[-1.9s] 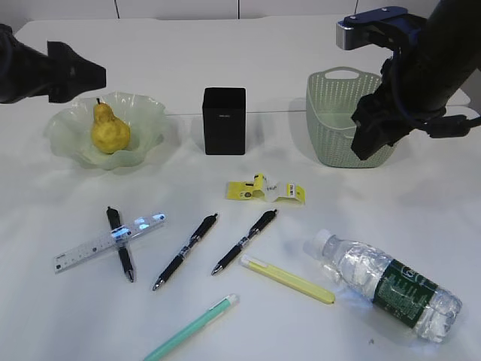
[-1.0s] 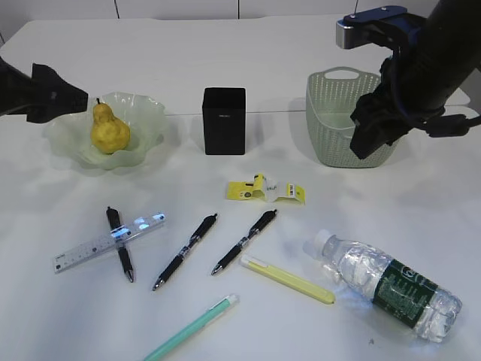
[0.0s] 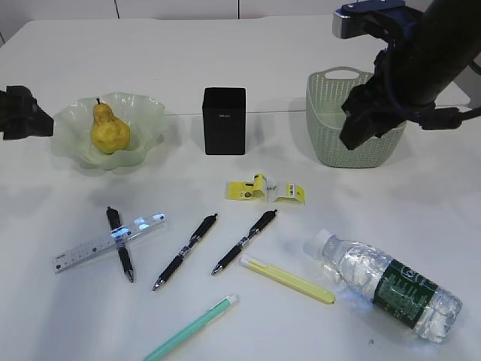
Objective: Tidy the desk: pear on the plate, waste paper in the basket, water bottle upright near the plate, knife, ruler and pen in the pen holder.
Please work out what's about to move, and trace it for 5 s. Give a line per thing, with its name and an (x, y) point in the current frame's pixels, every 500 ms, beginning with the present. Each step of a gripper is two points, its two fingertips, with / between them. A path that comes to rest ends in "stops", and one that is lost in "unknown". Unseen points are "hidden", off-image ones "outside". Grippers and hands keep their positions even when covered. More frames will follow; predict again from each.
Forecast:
robot's left gripper: (1, 132)/(47, 128) (3, 164)/(49, 161) (43, 173)/(82, 180) (31, 187)/(69, 198) (34, 188)/(72, 198) (35, 189)/(73, 198) (37, 190)/(75, 199) stops
robot's right gripper: (347, 145)/(371, 135) (342, 163)/(365, 153) (300, 161)/(322, 146) (301, 163)/(326, 150) (284, 170)/(312, 163) (264, 172)/(292, 171) (245, 173)/(274, 175) (247, 177)/(275, 178) (244, 189)/(273, 190) (242, 188)/(270, 189) (242, 183)/(265, 185)

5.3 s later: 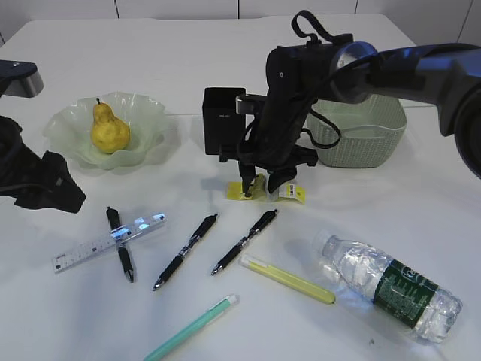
yellow and white waste paper: (266, 190) (265, 190) (264, 188) (265, 187) (264, 166) (275, 120) (312, 91) (354, 79) (353, 103) (363, 104) (352, 117)
robot's right gripper: (244, 187)/(268, 188) (250, 192)/(266, 192) (254, 188)/(262, 188) (259, 189)/(260, 189) (260, 171)/(261, 171) (270, 122)/(271, 122) (317, 88)/(318, 87) (353, 80)/(354, 79) (349, 100)/(350, 100) (366, 103)/(367, 103) (353, 113)/(354, 113)

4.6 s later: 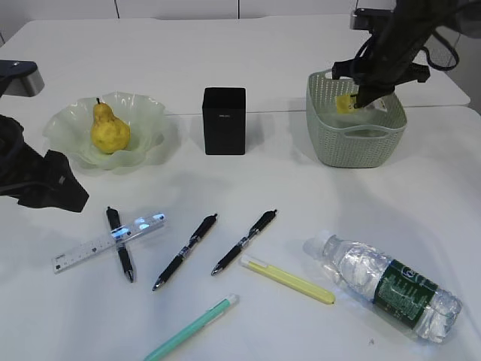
yellow and white waste paper: (360, 103) (351, 120) (360, 140) stops
robot's right gripper: (361, 102)/(362, 102) (351, 116)/(352, 116) (340, 121)/(357, 122) (345, 107)/(363, 106) (358, 51)/(378, 49) (387, 47)/(409, 43) (404, 50)/(427, 46) (357, 115)/(376, 101) (374, 190)/(390, 172) (373, 210)/(388, 190) (368, 219)/(388, 193)

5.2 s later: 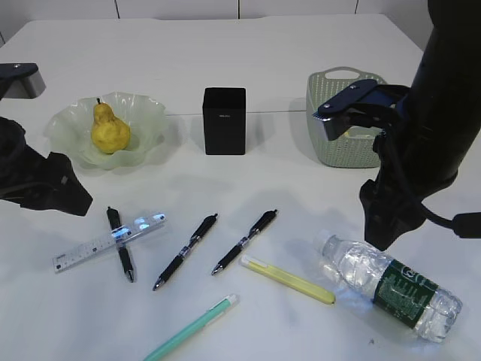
robot's right gripper: (376, 243)/(397, 213) (367, 251)/(388, 221) (371, 261)/(391, 230) (413, 282)/(432, 245) (438, 310)/(456, 269) (459, 324)/(478, 279) (452, 330)/(471, 285) (455, 326)/(470, 288) (454, 329)/(471, 296) (455, 313)/(475, 286) (440, 315)/(457, 289)

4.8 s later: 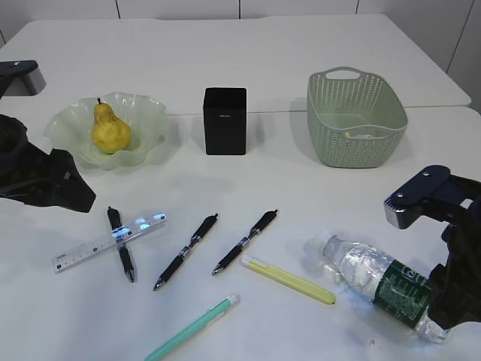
robot's right gripper: (444, 323)/(462, 297) (454, 303)/(469, 275) (443, 313)/(464, 281) (430, 319)/(453, 282) (422, 328)/(442, 291) (428, 341)/(449, 305) (419, 334)/(441, 299) (416, 334)/(437, 301) (416, 333)/(434, 307) (416, 331)/(433, 307) (419, 327)/(435, 302)

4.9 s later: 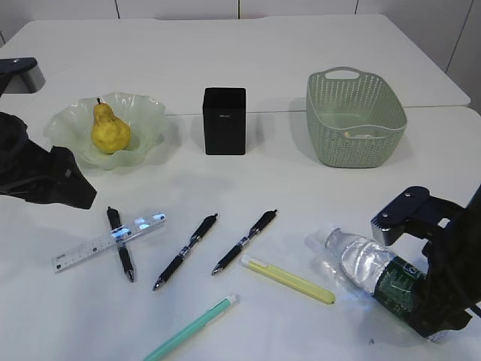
clear water bottle with green label: (390, 283) (389, 252) (378, 199) (356, 123) (347, 51) (337, 32) (320, 21) (277, 11) (245, 3) (236, 0) (234, 0)
robot's left gripper: (50, 195)/(87, 199) (50, 195)/(88, 199) (81, 168)/(116, 165) (126, 89)/(154, 78) (156, 7)/outside outside outside outside outside outside outside
robot's right gripper: (418, 329)/(435, 305) (419, 306)/(436, 281) (406, 263)/(427, 241) (371, 183)/(395, 168) (343, 108)/(370, 101) (330, 91)/(357, 87) (313, 76)/(339, 73) (278, 84)/(301, 75) (249, 34)/(274, 24) (238, 37)/(263, 28) (234, 27)/(259, 20)

